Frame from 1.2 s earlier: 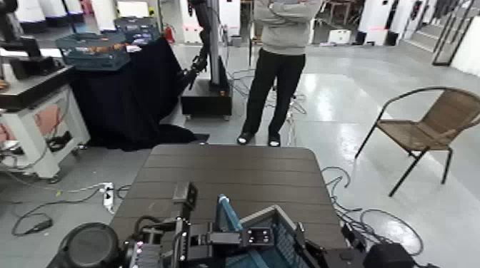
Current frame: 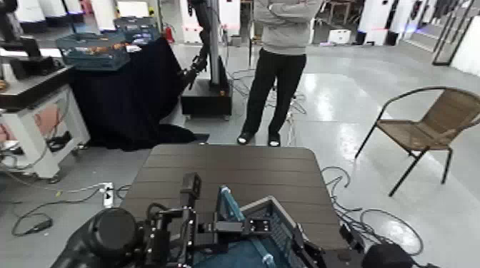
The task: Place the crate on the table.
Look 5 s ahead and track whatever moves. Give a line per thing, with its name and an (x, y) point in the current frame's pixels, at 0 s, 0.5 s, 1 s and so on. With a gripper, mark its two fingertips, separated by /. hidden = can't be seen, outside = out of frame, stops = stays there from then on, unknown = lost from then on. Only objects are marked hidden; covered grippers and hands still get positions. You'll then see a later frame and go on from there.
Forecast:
blue crate with handle: (246, 250) (248, 239) (247, 234) (246, 230) stops
robot's left gripper: (269, 228)/(268, 228) (270, 218)/(270, 217) (272, 207)/(272, 207) (271, 200)/(271, 199) (268, 200)/(268, 199) (263, 202)/(263, 197) (252, 201)/(251, 187) (232, 195)/(236, 185) (209, 186)/(219, 181) (185, 180)/(201, 178) (160, 188)/(188, 189)

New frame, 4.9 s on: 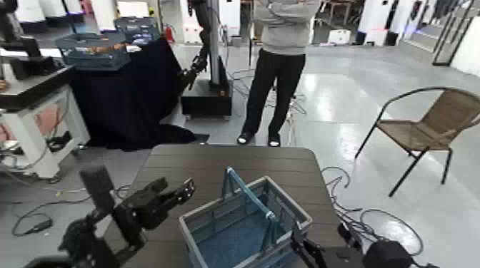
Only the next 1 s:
robot's left gripper: (166, 184)/(191, 185) (138, 209)/(173, 209) (128, 224)/(169, 225)

